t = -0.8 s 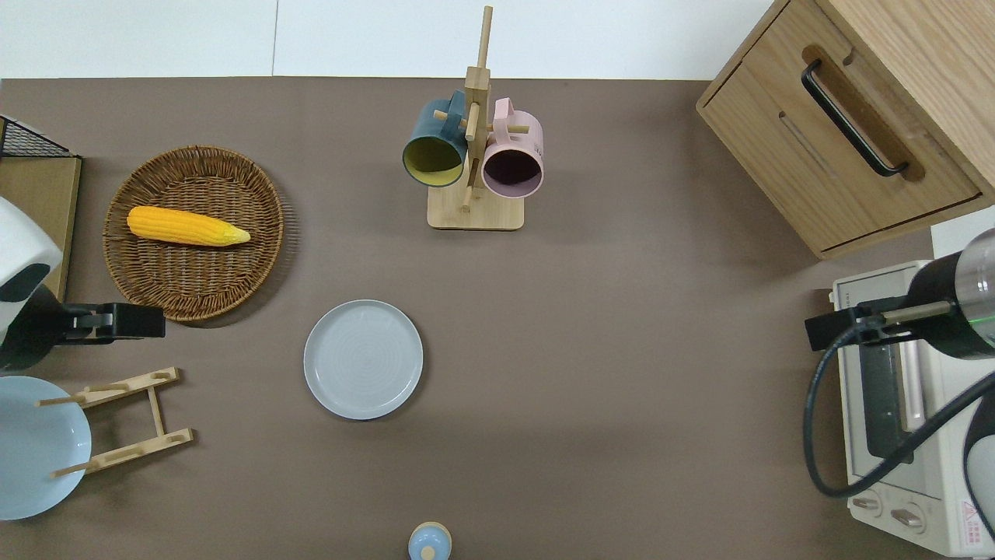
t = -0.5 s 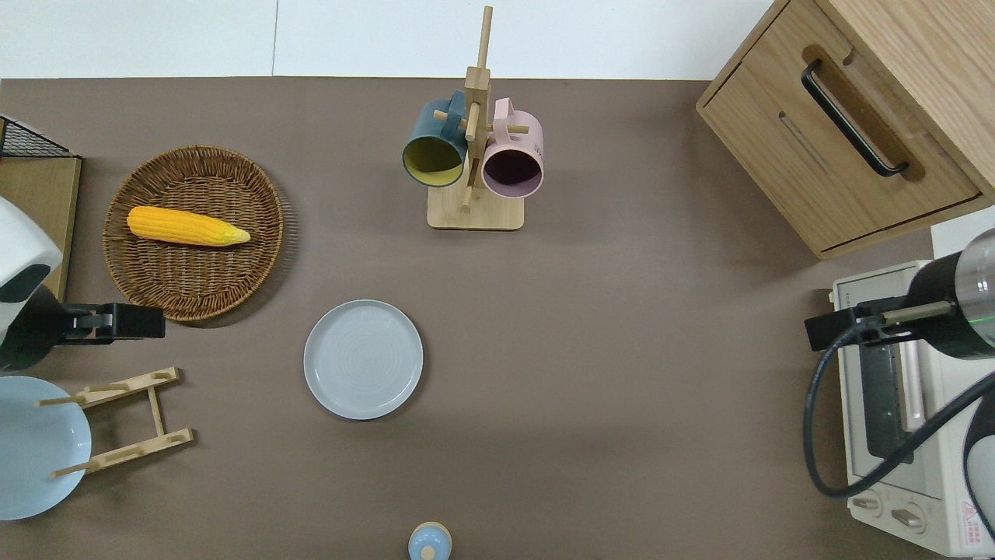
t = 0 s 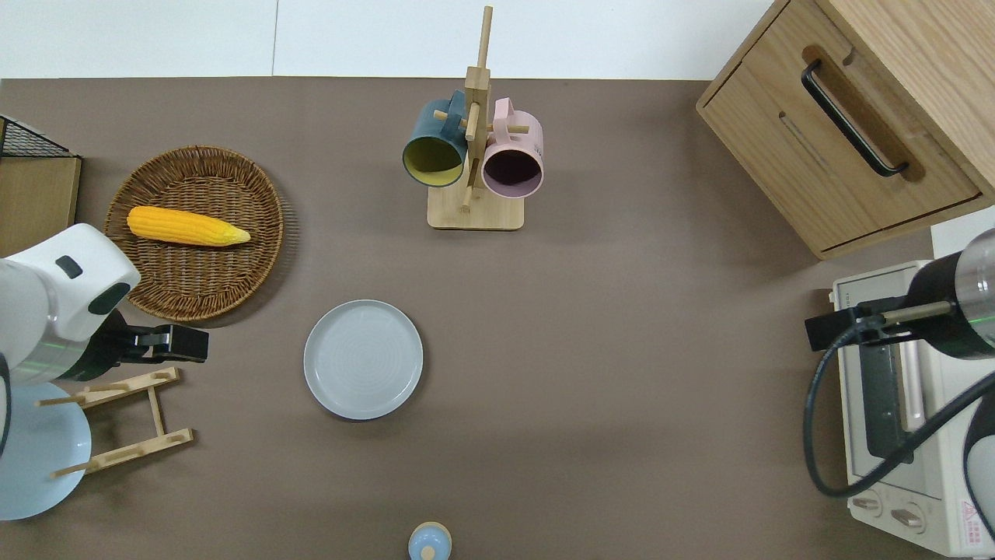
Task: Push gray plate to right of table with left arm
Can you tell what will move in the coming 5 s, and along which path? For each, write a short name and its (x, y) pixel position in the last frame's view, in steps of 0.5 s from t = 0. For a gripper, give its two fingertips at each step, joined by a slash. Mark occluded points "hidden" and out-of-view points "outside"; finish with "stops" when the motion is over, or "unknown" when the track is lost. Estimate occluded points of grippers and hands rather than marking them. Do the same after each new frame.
gray plate: (362, 359) (362, 359) (362, 359) (364, 358) (366, 357) (373, 356) (438, 360) (504, 363) (557, 366) (578, 367) (599, 368)
left gripper: (208, 339)/(207, 350) (248, 344)/(247, 355) (288, 348)/(288, 359) (305, 350)/(305, 361) (322, 352)/(323, 363) (342, 354)/(343, 364) (408, 360)/(411, 371) (475, 366)/(478, 377) (530, 370)/(533, 381) (554, 371)/(557, 382) (578, 372)/(581, 383)

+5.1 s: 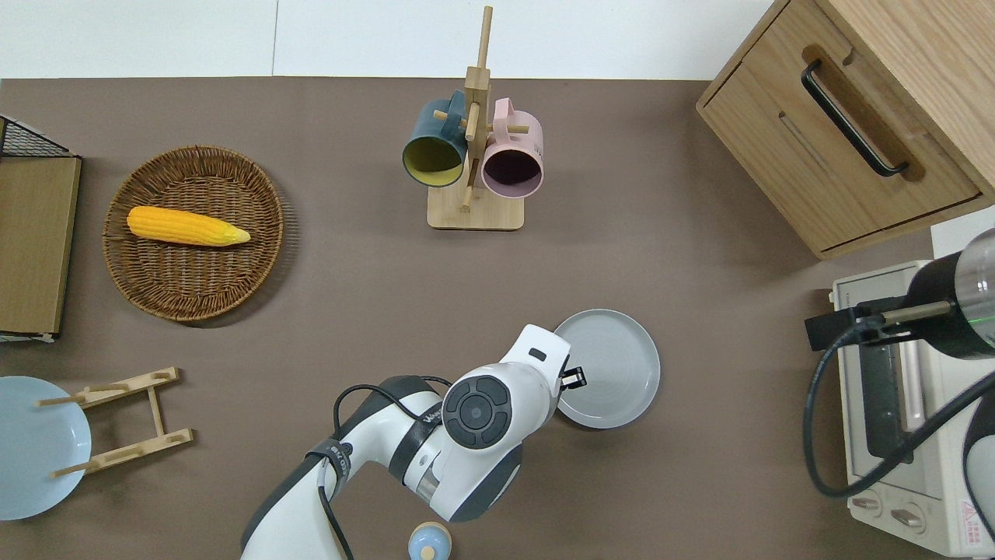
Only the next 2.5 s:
left gripper: (581, 372)/(585, 383) (545, 357)/(547, 368) (473, 333)/(474, 345) (348, 295)/(350, 308) (272, 290)/(273, 303) (209, 292)/(207, 306)

